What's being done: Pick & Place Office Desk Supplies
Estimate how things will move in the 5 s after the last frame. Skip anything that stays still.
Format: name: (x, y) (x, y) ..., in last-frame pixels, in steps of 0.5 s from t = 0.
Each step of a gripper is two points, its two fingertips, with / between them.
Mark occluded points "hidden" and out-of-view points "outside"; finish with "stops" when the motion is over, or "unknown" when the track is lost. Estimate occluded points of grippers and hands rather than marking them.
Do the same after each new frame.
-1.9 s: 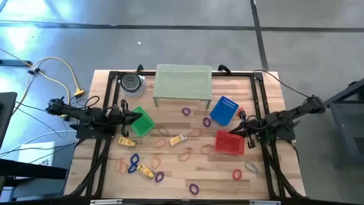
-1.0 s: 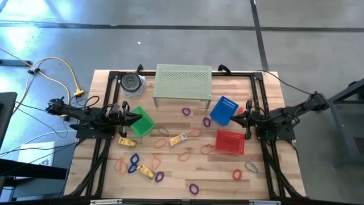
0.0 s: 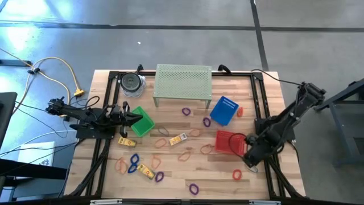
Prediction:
robot's right gripper: (258, 157)/(258, 157) (258, 157)/(261, 154) (252, 160)/(257, 155) (251, 162)/(253, 155) (250, 164)/(251, 157) (251, 166)/(252, 159) (251, 166)/(252, 163) (252, 163)/(252, 163) (248, 157)/(248, 157) (229, 137)/(229, 137) (230, 135)/(230, 135)

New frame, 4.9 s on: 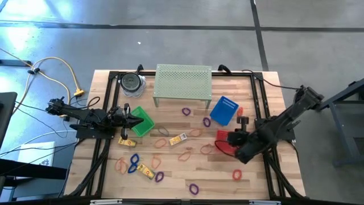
robot's right gripper: (230, 134)/(230, 134) (231, 137)/(231, 137) (229, 139)/(229, 139) (228, 139)/(229, 138) (229, 141)/(230, 134) (246, 124)/(250, 117) (243, 111)/(248, 106) (244, 111)/(249, 106) (245, 104)/(252, 102) (241, 105)/(247, 104) (240, 107)/(245, 107)

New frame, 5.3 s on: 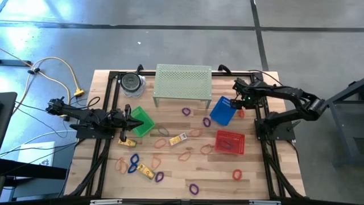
red hair tie: (241, 113) (243, 114) (244, 114) (248, 113) (250, 107) (239, 104) (227, 110) (225, 110) hidden hidden (220, 106)
robot's right gripper: (240, 109)/(246, 109) (240, 111)/(246, 111) (244, 112)/(245, 112) (249, 108)/(249, 108) (251, 101)/(252, 101) (234, 98)/(234, 98) (224, 107)/(224, 106) (223, 108)/(225, 106) (223, 106)/(226, 104) (221, 105)/(224, 101) (214, 120)/(217, 115)

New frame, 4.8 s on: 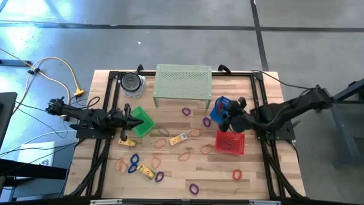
robot's left gripper: (144, 123)/(144, 123) (144, 123)/(144, 123) (145, 124)/(145, 127) (147, 124)/(146, 134) (149, 129)/(145, 139) (162, 136)/(160, 146) (164, 129)/(163, 140) (165, 121)/(165, 132) (168, 118)/(169, 129) (166, 124)/(165, 135) (169, 123)/(166, 133)
robot's right gripper: (217, 112)/(220, 108) (212, 122)/(215, 118) (212, 121)/(215, 116) (212, 119)/(216, 115) (212, 120)/(215, 116) stops

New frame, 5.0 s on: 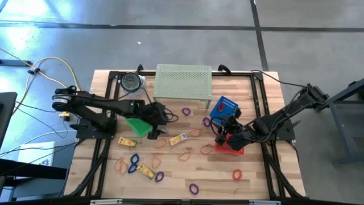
grey rubber band: (163, 131) (163, 131) (163, 131) (163, 131) (163, 131) (163, 131) (164, 132) (165, 133) (175, 133) (178, 131) (179, 130)
robot's left gripper: (169, 123)/(166, 133) (168, 126)/(166, 136) (169, 123)/(166, 133) (167, 122)/(165, 132) (166, 122)/(164, 132) (163, 124)/(162, 130) (161, 128)/(161, 128) (163, 127)/(163, 127) (172, 127)/(172, 127) (176, 125)/(176, 125) (178, 125)/(178, 125)
robot's right gripper: (212, 122)/(215, 117) (211, 122)/(214, 118) (211, 122)/(214, 118) (211, 122)/(214, 118) (211, 122)/(214, 118) (211, 122)/(214, 118) (211, 122)/(214, 118) (211, 122)/(214, 118) (207, 127)/(209, 123) (192, 134)/(194, 128) (184, 134)/(186, 127)

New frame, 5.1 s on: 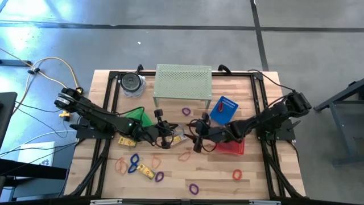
grey rubber band: (179, 130) (179, 130) (180, 130) (182, 131) (184, 132) (199, 133) (222, 134) (238, 137) (244, 137) (239, 138) (234, 141)
robot's left gripper: (178, 125)/(178, 125) (178, 124)/(178, 124) (178, 124)/(178, 124) (178, 124)/(178, 124) (178, 125)/(178, 129) (177, 125)/(178, 133) (177, 124)/(179, 131) (176, 121)/(178, 128) (176, 120)/(178, 128) (173, 122)/(174, 129) (172, 122)/(174, 130)
robot's right gripper: (183, 134)/(186, 126) (181, 134)/(184, 123) (179, 132)/(180, 125) (180, 127)/(180, 127) (181, 128)/(181, 128) (191, 134)/(191, 134) (219, 136)/(219, 136) (238, 140)/(238, 140) (244, 135)/(244, 135) (238, 137)/(238, 137) (234, 143)/(234, 143)

